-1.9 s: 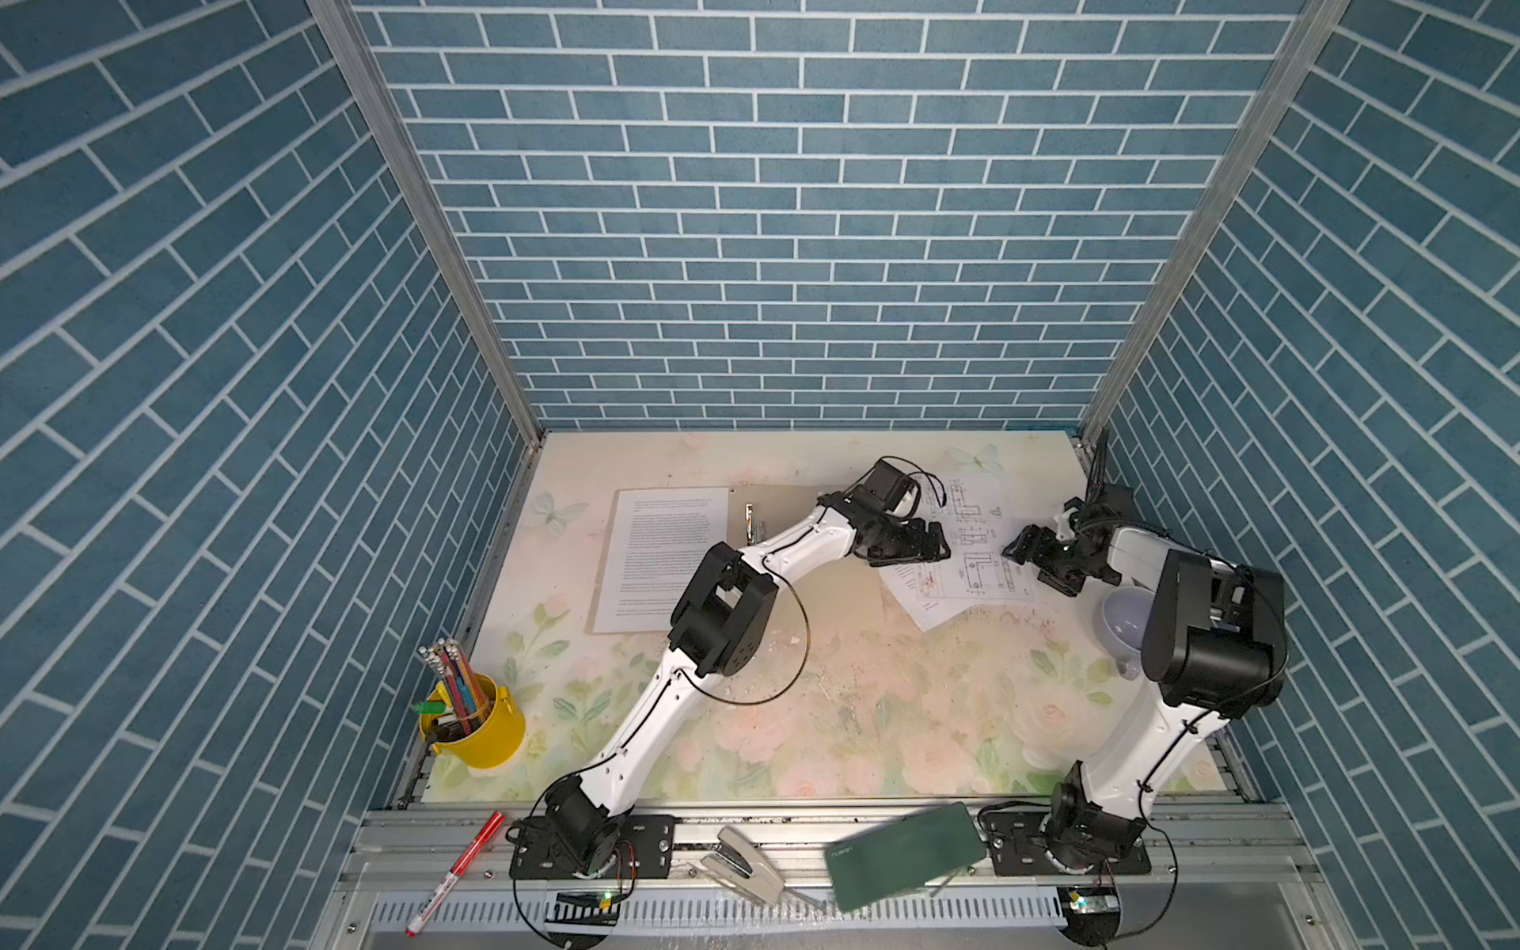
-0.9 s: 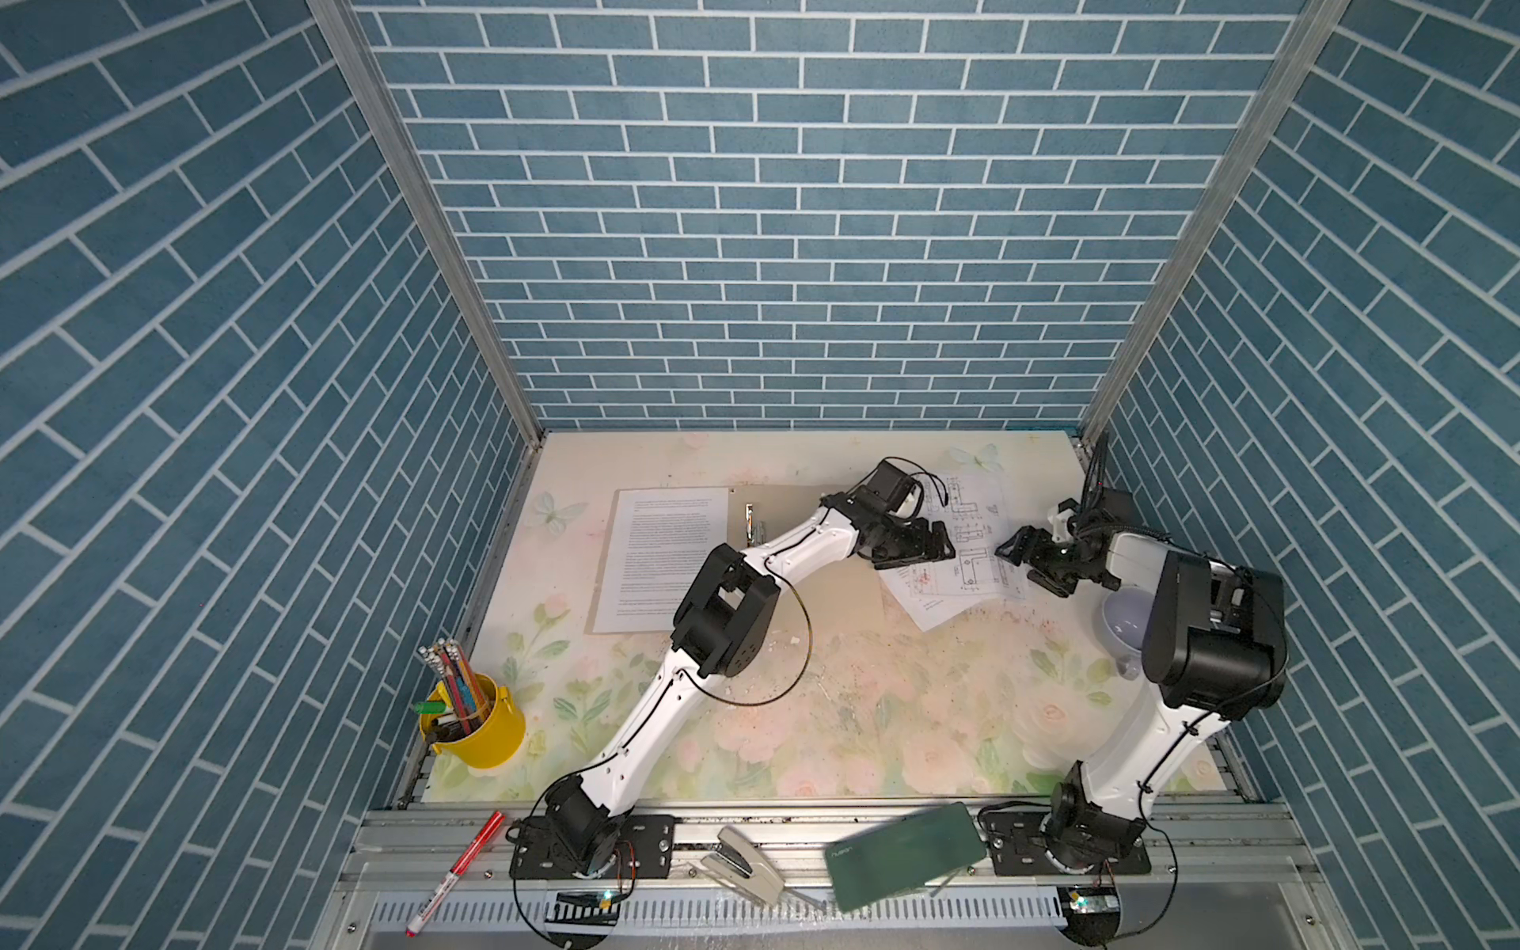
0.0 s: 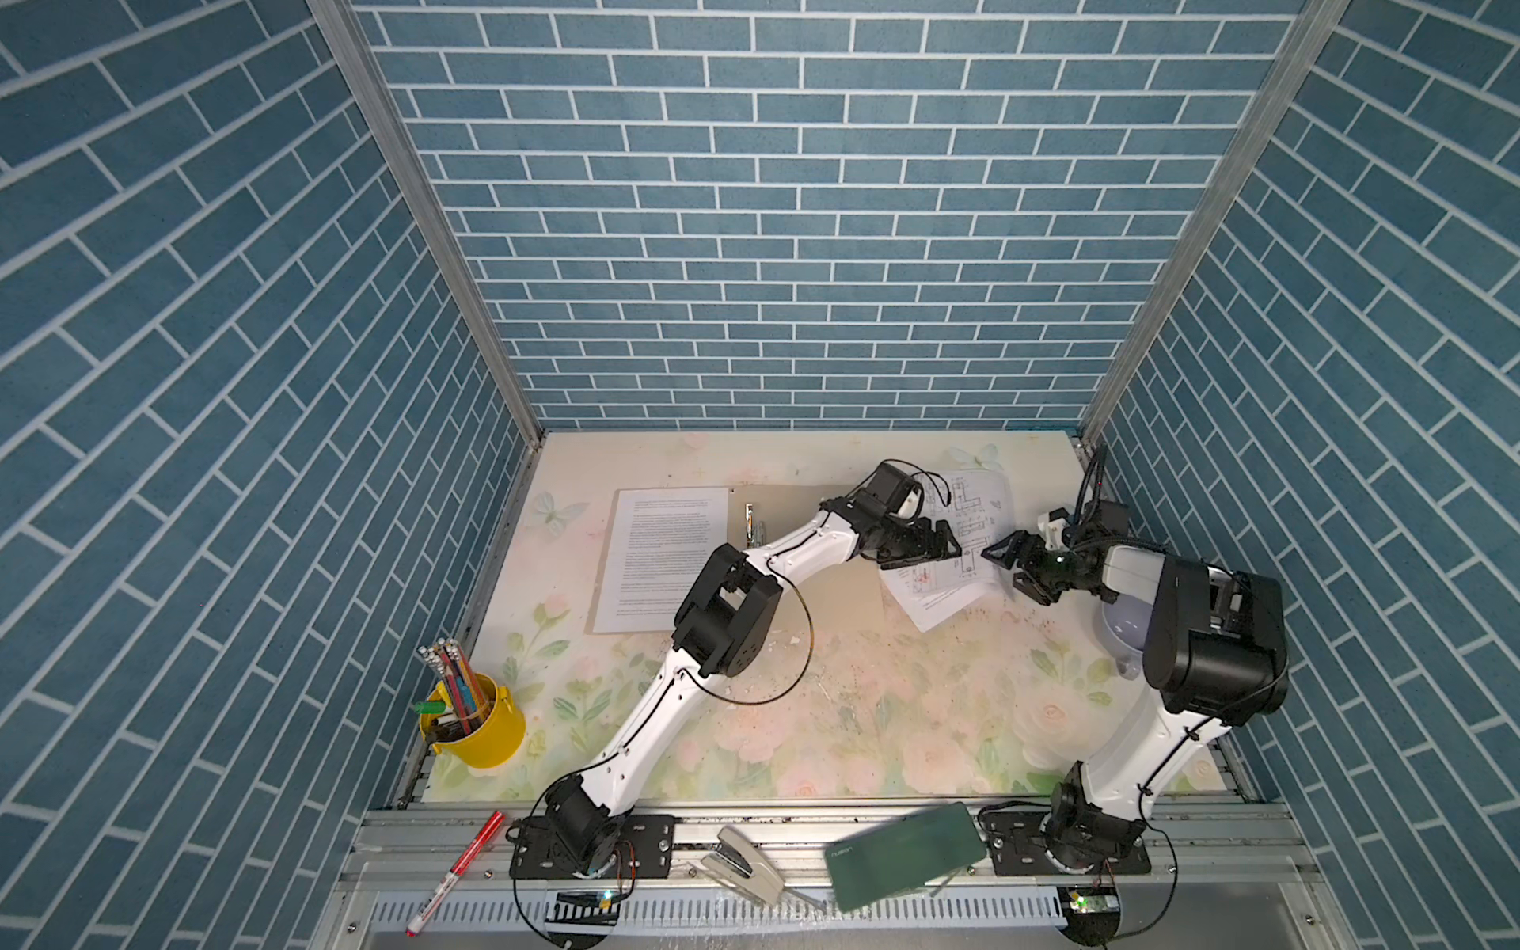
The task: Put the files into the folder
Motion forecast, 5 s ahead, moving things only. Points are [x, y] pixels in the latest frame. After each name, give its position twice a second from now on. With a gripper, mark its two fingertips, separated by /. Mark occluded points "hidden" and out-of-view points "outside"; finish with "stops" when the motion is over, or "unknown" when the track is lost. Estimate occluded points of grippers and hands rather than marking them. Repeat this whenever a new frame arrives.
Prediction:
sheet with technical drawings: [959, 534] [961, 535] [968, 539] [977, 543] [985, 548] [983, 547] [967, 536] [915, 499] [862, 462] [826, 442] [825, 477]
robot's left gripper: [919, 561]/[960, 553] [920, 560]/[959, 554] [919, 561]/[959, 555] [919, 561]/[958, 556] [918, 562]/[957, 557] [917, 563]/[956, 558] [912, 565]/[953, 559] [875, 540]/[922, 535] [765, 532]/[809, 518] [701, 526]/[744, 505] [700, 549]/[741, 527]
robot's right gripper: [983, 554]/[1005, 579] [981, 559]/[1003, 586] [984, 559]/[1007, 586] [989, 559]/[1012, 588] [996, 560]/[1018, 588] [1002, 569]/[1013, 583] [1014, 570]/[1014, 570] [990, 509]/[990, 510] [874, 450]/[875, 450] [860, 424]/[860, 424] [865, 569]/[865, 569]

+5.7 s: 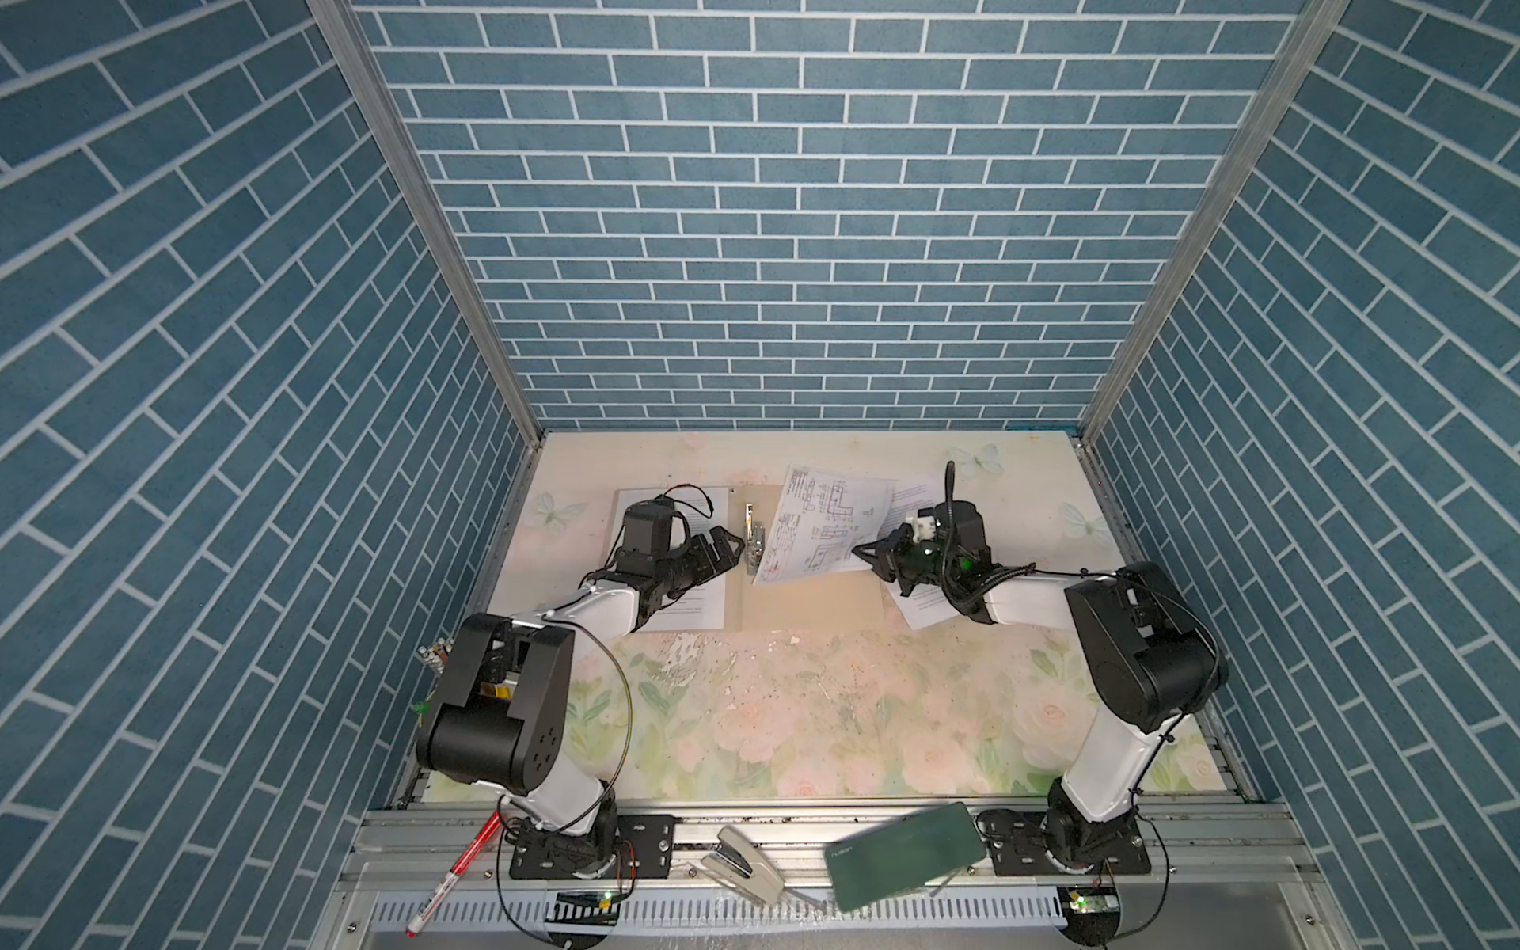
sheet with technical drawings: [824, 525] [810, 549] stops
robot's left gripper: [703, 567]/[743, 544] [704, 567]/[744, 544] [705, 567]/[744, 544] [705, 569]/[745, 546] [702, 574]/[743, 551] [722, 567]/[769, 551] [810, 569]/[860, 562] [878, 580]/[928, 574] [888, 584]/[937, 578] stops
robot's right gripper: [853, 550]/[854, 551] [850, 573]/[850, 573] [850, 583]/[850, 584] [849, 583]/[857, 592] [853, 585]/[872, 601] [869, 566]/[907, 585] [953, 540]/[1002, 560] [983, 560]/[1028, 582] [992, 567]/[1024, 586] [993, 567]/[1016, 584] [993, 567]/[1008, 583]

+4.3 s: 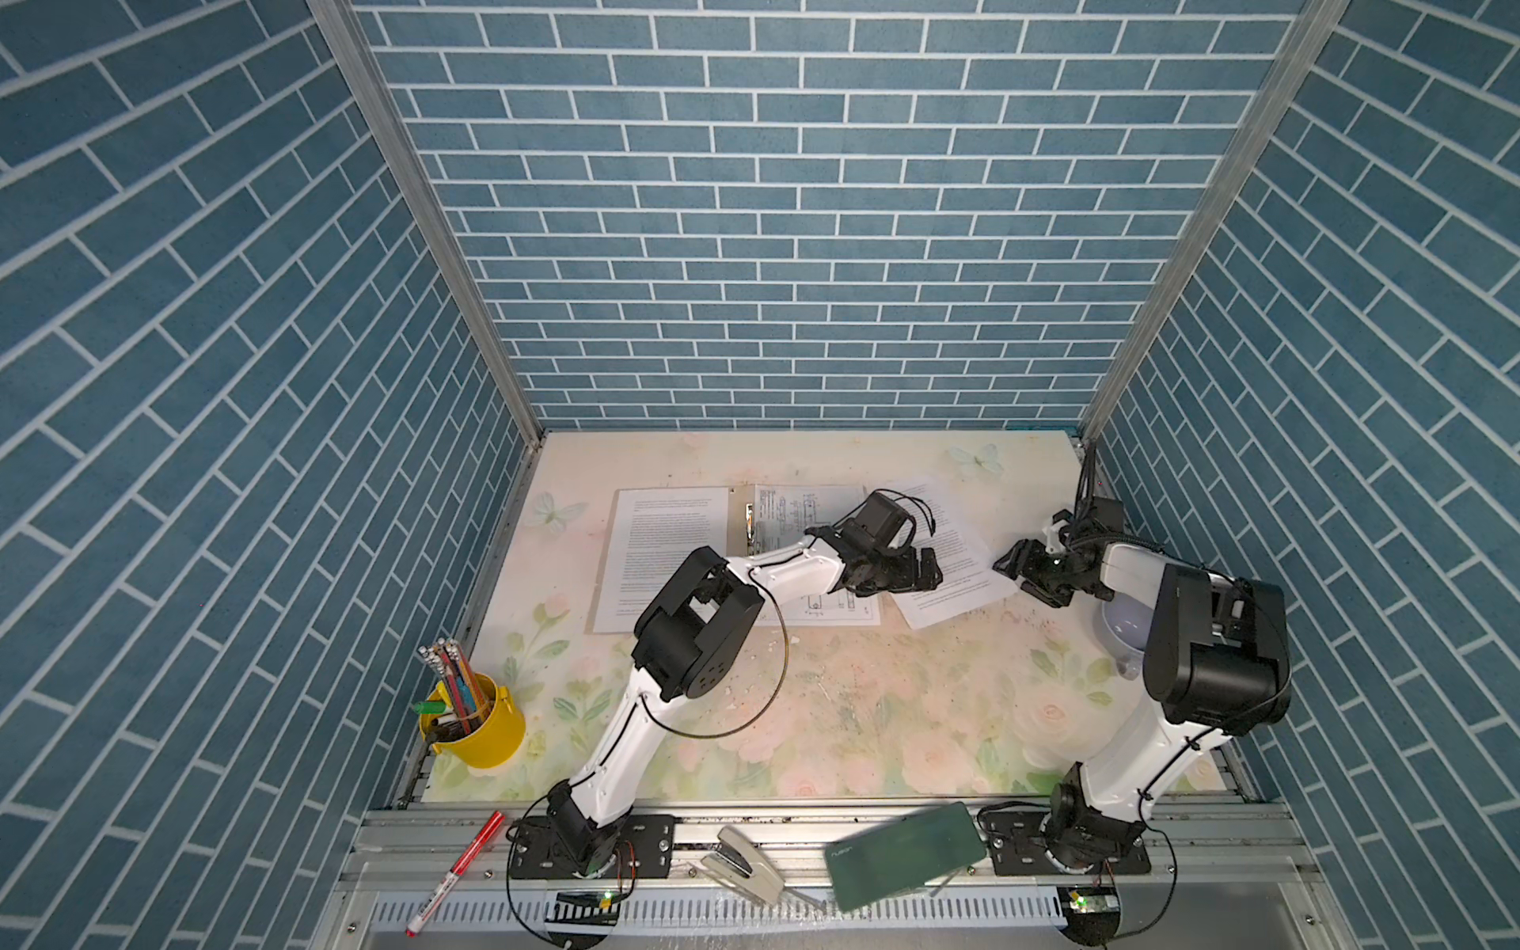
sheet with printed text: [933, 551] [933, 551] [933, 551] [938, 553] [963, 542] [960, 508] [893, 458] [844, 457] [831, 514] [821, 533] [815, 549]
robot's left gripper: [891, 584]/[941, 578] [895, 582]/[945, 578] [895, 582]/[945, 578] [898, 583]/[947, 579] [893, 569]/[943, 567] [800, 539]/[849, 530] [711, 533]/[758, 515] [687, 557]/[731, 534] [691, 568]/[734, 544] [695, 577]/[736, 551] [713, 587]/[753, 562]
robot's right gripper: [994, 567]/[1019, 586] [991, 566]/[1010, 582] [993, 568]/[1007, 583] [998, 583]/[999, 583] [1019, 560]/[1019, 560] [975, 469]/[976, 469] [871, 383]/[872, 383] [870, 415]/[870, 415] [889, 520]/[890, 520] [872, 553]/[872, 553] [871, 581]/[871, 581]

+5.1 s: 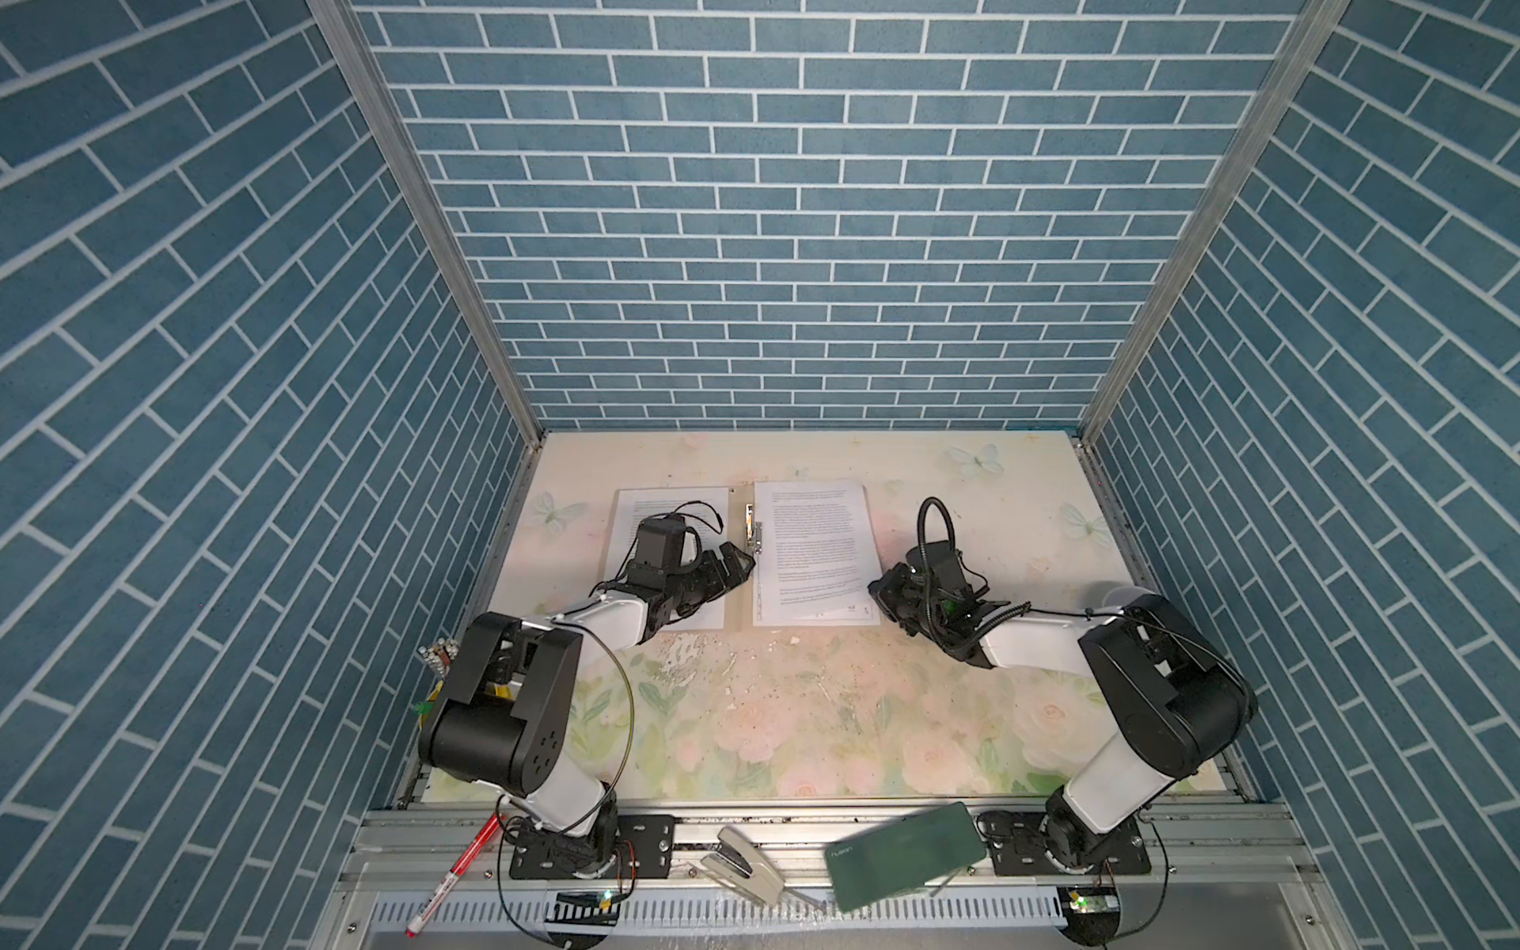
sheet with printed text: [815, 551] [812, 553] [812, 553] [813, 554] [814, 555] [815, 556] [819, 556] [833, 556] [860, 556] stops
open tan folder with metal clip: [736, 558] [736, 558] [736, 558] [736, 558] [736, 558] [736, 558] [740, 558] [757, 560] [785, 566] stops
sheet with printed text: [663, 558] [663, 558] [663, 558] [663, 558] [663, 558] [663, 558] [668, 560] [684, 564] [710, 575] stops
robot's left gripper: [714, 587]/[754, 562] [718, 586]/[757, 561] [719, 584]/[758, 559] [720, 583]/[758, 559] [726, 579]/[764, 555] [734, 563]/[773, 541] [745, 561]/[784, 540] [763, 562]/[803, 543] [793, 571]/[835, 555] [791, 566]/[834, 550] [778, 531]/[821, 517]
robot's right gripper: [871, 585]/[871, 585] [869, 587]/[869, 588] [864, 592]/[865, 592] [865, 595]/[865, 595] [864, 590]/[877, 607] [886, 597]/[911, 622] [906, 583]/[932, 606] [922, 585]/[949, 607] [934, 577]/[962, 597] [944, 576]/[972, 597] [949, 571]/[977, 591]

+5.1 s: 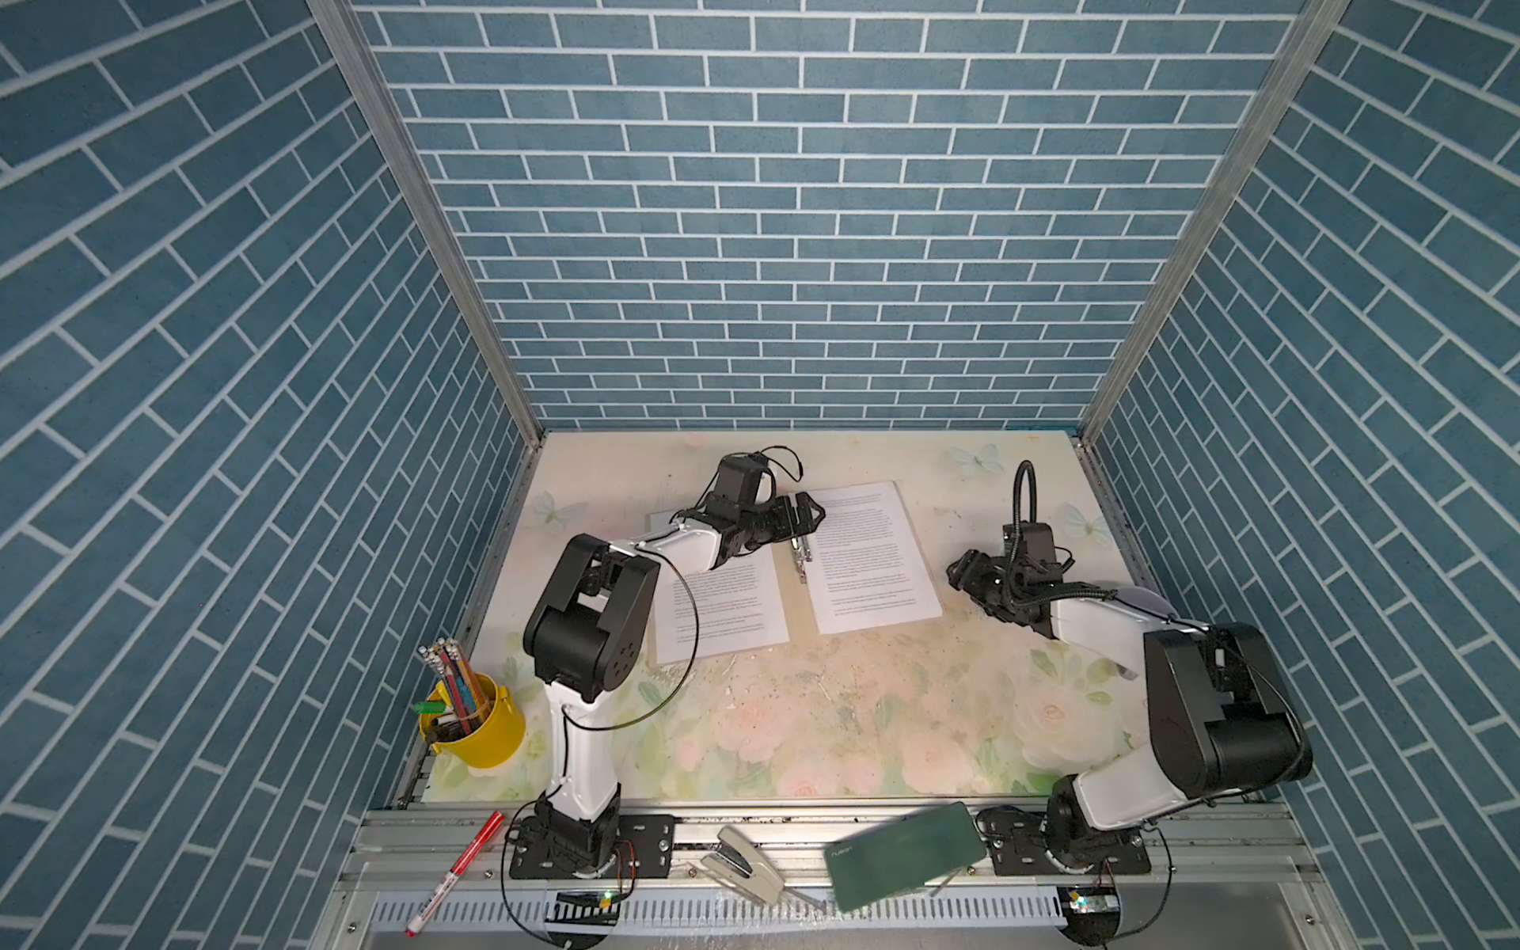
robot's left gripper: [781, 526]/[823, 513] [785, 519]/[824, 506] [796, 514]/[830, 500] [811, 523]/[845, 512] [798, 528]/[835, 519] [781, 525]/[806, 516] [786, 537]/[796, 533] stops
robot's right gripper: [950, 569]/[978, 590] [953, 569]/[980, 590] [950, 572]/[977, 593] [947, 571]/[973, 592] [944, 574]/[965, 593] [925, 553]/[940, 572] [880, 542]/[893, 557] [840, 537]/[848, 549] [810, 543]/[815, 553] [803, 549]/[807, 558] [802, 554]/[806, 562]

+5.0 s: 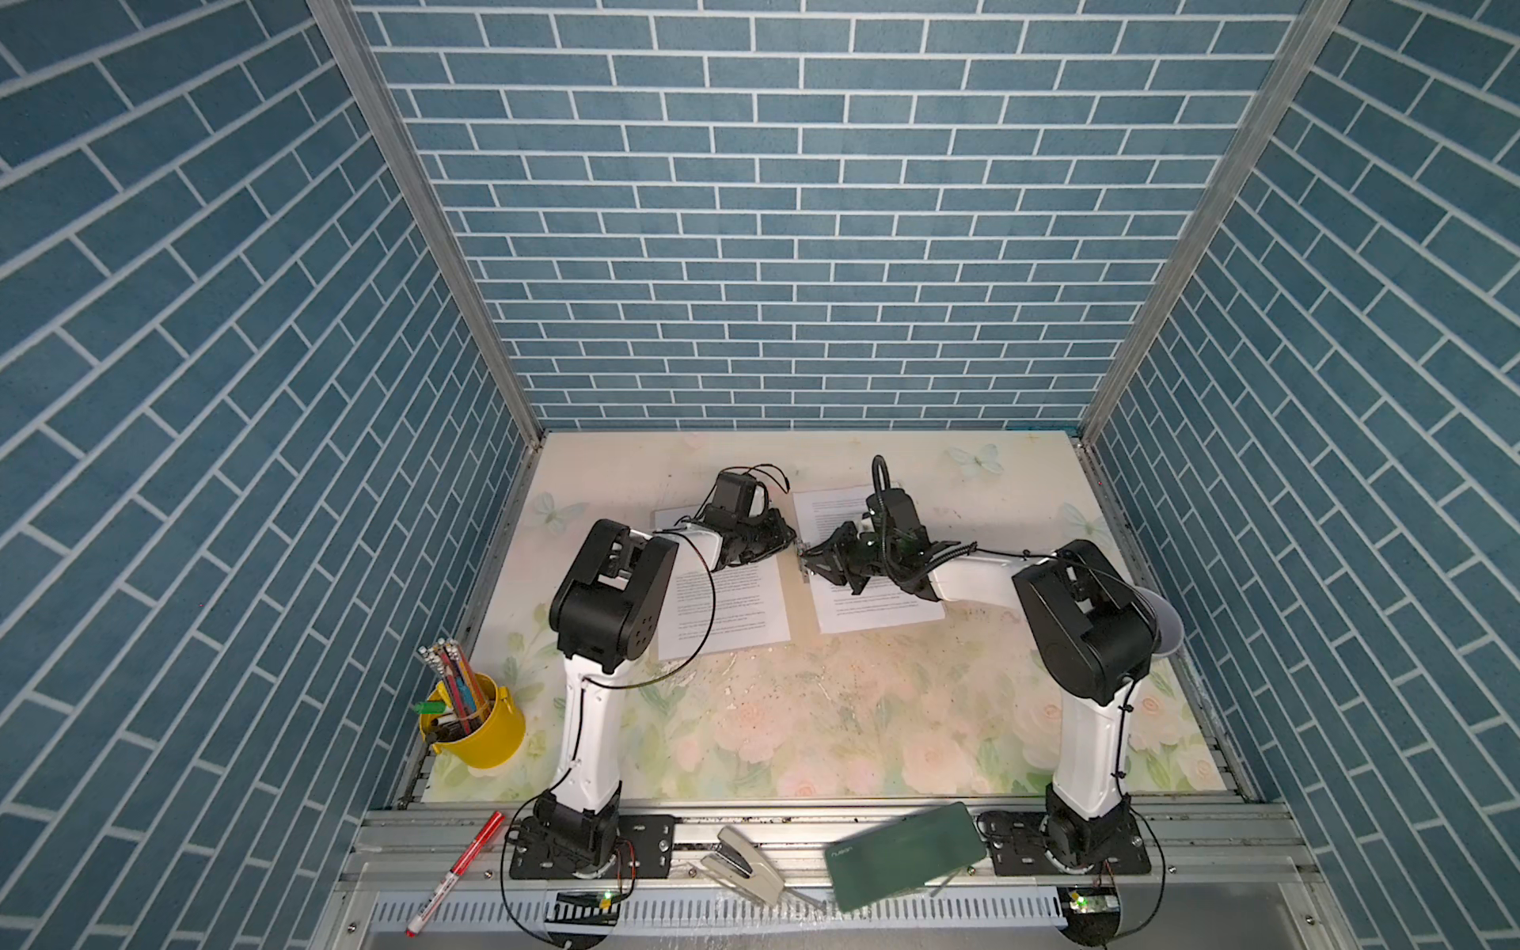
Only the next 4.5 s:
robot's right gripper: [801, 555]/[805, 563] [801, 556]/[804, 562] [801, 557]/[803, 560] [801, 559]/[802, 561] [811, 568]/[811, 569] stops

